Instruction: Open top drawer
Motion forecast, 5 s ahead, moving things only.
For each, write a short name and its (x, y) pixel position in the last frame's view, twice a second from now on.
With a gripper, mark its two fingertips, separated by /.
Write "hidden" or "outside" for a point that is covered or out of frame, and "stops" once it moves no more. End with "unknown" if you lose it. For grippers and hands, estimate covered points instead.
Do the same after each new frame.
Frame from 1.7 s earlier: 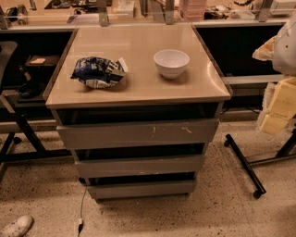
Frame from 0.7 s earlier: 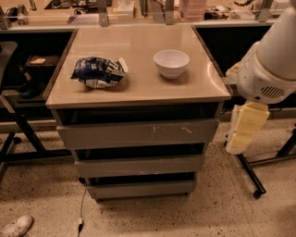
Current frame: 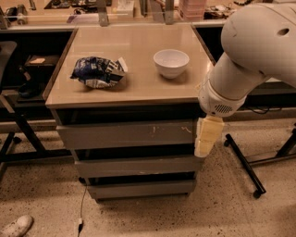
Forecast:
gray wooden drawer: (138, 125) (138, 125) (138, 125) (138, 125) (138, 125) (138, 125) (138, 125) (138, 125) (138, 125) (138, 128) (138, 132)
robot gripper with yellow fingers: (196, 88)/(200, 155) (192, 98)/(196, 162) (186, 107)/(189, 168) (179, 115)/(181, 171) (176, 118)/(178, 170) (175, 118)/(176, 168) (174, 118)/(175, 166) (173, 119)/(174, 165) (172, 120)/(173, 165) (173, 125)/(176, 171) (175, 129)/(180, 179)

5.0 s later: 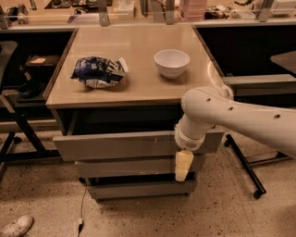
gray wooden drawer: (138, 132) (139, 140) (139, 143) (139, 143) (139, 145) (139, 148) (139, 151) (139, 153) stops
robot gripper with yellow fingers: (175, 129)/(180, 179) (185, 141)/(191, 196) (187, 142)/(193, 200) (181, 140)/(189, 197) (180, 146)/(191, 202) (184, 155)/(198, 211) (188, 162)/(206, 222) (191, 166)/(211, 230) (187, 165)/(208, 224) (185, 165)/(208, 221) (189, 170)/(215, 229)

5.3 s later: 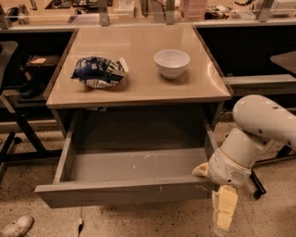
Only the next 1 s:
robot gripper with yellow fingers: (192, 173)/(220, 234) (196, 176)/(226, 235) (200, 179)/(233, 235)

